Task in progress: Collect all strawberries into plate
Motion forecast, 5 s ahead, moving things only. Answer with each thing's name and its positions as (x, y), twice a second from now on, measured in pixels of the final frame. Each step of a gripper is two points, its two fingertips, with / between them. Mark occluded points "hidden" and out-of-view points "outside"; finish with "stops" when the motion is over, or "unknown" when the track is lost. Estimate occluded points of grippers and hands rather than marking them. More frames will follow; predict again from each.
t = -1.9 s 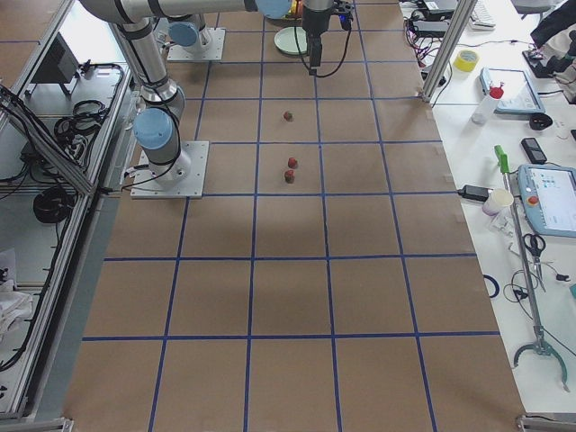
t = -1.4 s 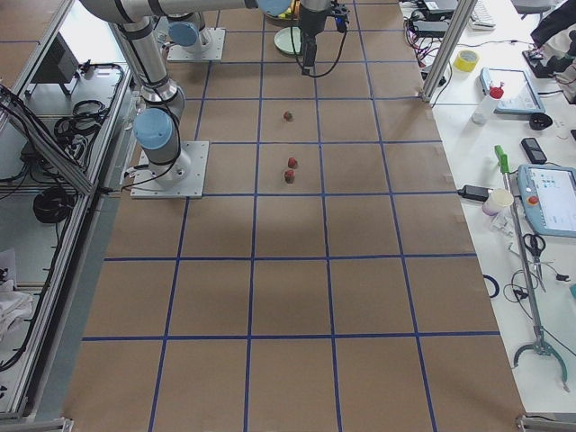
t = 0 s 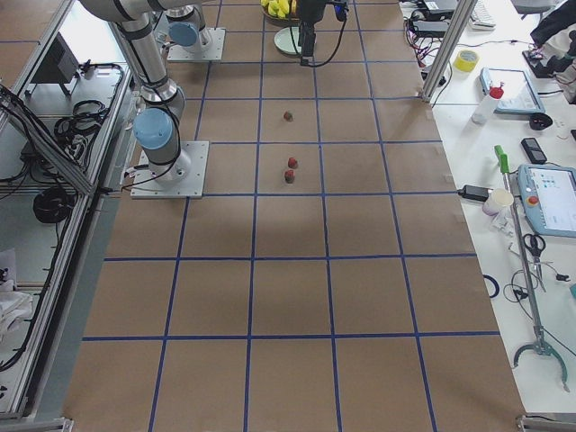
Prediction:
robot's right gripper: (302, 48)/(304, 66) (302, 48)/(304, 65) (301, 49)/(303, 66) (301, 50)/(303, 67) (301, 50)/(303, 67) (302, 50)/(304, 67) (303, 50)/(305, 68) (307, 55)/(309, 74) (314, 72)/(314, 89) (301, 99)/(299, 113) (295, 105)/(292, 119)

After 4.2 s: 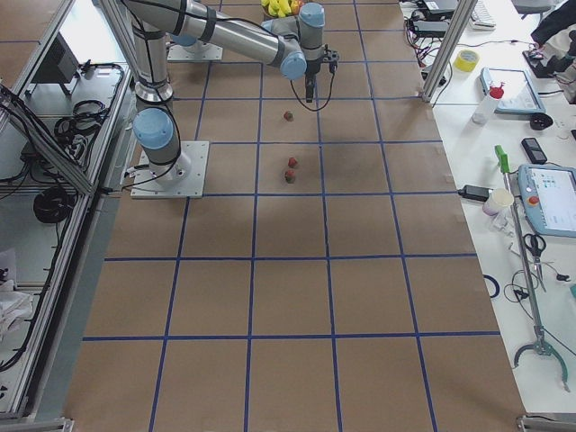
red strawberry: (288, 116) (288, 116) (288, 116) (288, 116) (291, 111) (296, 99) (297, 91) (293, 85) (289, 80) stops
robot's right gripper: (310, 85)/(310, 101) (298, 103)/(295, 117) (291, 108)/(288, 122) (290, 110)/(288, 121) (291, 112)/(289, 119) (299, 102)/(299, 108) (294, 66)/(294, 72) (287, 70)/(286, 76) (286, 75)/(286, 80) (291, 65)/(290, 77) (310, 78)/(308, 92)

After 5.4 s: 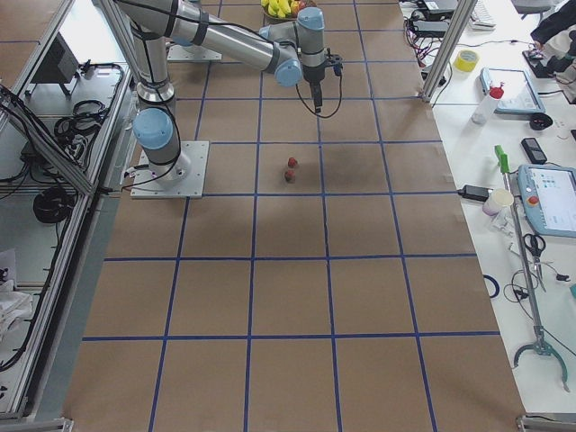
red strawberry: (292, 163) (292, 163) (292, 163) (292, 163) (292, 163) (298, 148) (307, 126) (302, 99) (297, 93) (292, 89) (290, 86)
robot's right gripper: (315, 100)/(319, 115) (310, 128)/(321, 141) (297, 148)/(310, 162) (287, 153)/(299, 167) (286, 157)/(295, 166) (293, 158)/(297, 163) (305, 126)/(307, 131) (300, 92)/(300, 97) (293, 81)/(292, 86) (291, 82)/(290, 88) (296, 75)/(295, 90)

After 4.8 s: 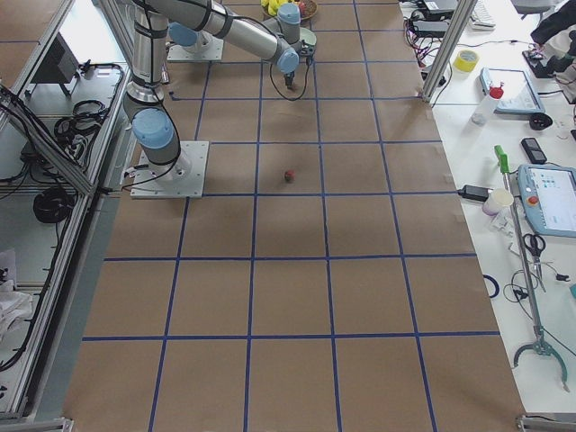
red strawberry: (289, 175) (289, 175) (289, 175) (289, 175) (289, 175) (289, 175) (290, 175) (290, 175) (293, 167) (300, 144) (300, 122)
robot's right gripper: (293, 76)/(291, 89) (301, 88)/(301, 104) (304, 124)/(304, 143) (295, 159)/(301, 177) (287, 169)/(296, 187) (283, 169)/(292, 187) (287, 169)/(294, 185) (288, 173)/(293, 183) (293, 170)/(295, 176) (302, 125)/(303, 131) (303, 83)/(303, 88)

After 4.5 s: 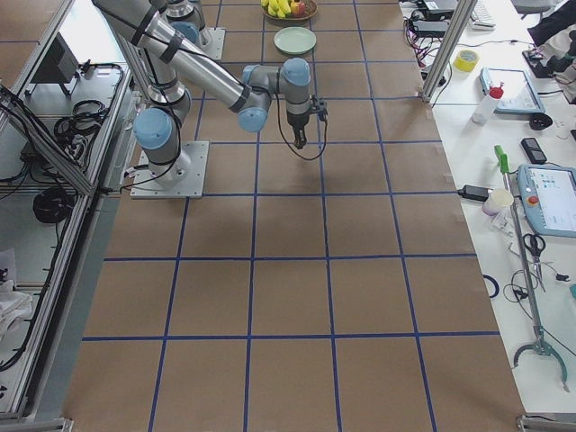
red strawberry: (300, 145) (300, 123) (300, 100) (301, 78) (304, 77) stops
robot's left gripper: outside/(297, 5) outside/(297, 5) outside/(297, 5) outside/(297, 4) outside/(298, 4) outside/(297, 5) outside/(297, 7) (305, 12)/(307, 23) (308, 38)/(309, 48) (307, 53)/(307, 64) (308, 61)/(308, 72)
robot's right gripper: (302, 127)/(303, 133) (304, 83)/(304, 88) (304, 71)/(303, 76) (303, 76)/(301, 81) (305, 65)/(302, 77) (322, 67)/(320, 82) (339, 73)/(338, 89) (324, 48)/(327, 66) (319, 48)/(323, 67) (324, 53)/(327, 71) (327, 55)/(330, 72)

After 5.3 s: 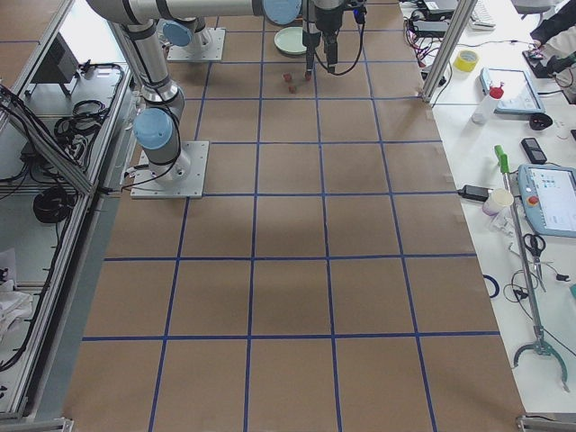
red strawberry: (308, 76) (308, 76) (308, 76) hidden hidden hidden hidden (288, 41) (286, 42) stops
robot's left gripper: (309, 65)/(309, 75) (309, 70)/(309, 79) (310, 74)/(310, 77) (316, 52)/(316, 56) (309, 27)/(309, 31) (298, 28)/(299, 31) (297, 28)/(298, 32) (303, 21)/(303, 31) (303, 35)/(302, 45) (297, 52)/(296, 63) (290, 64)/(289, 75)

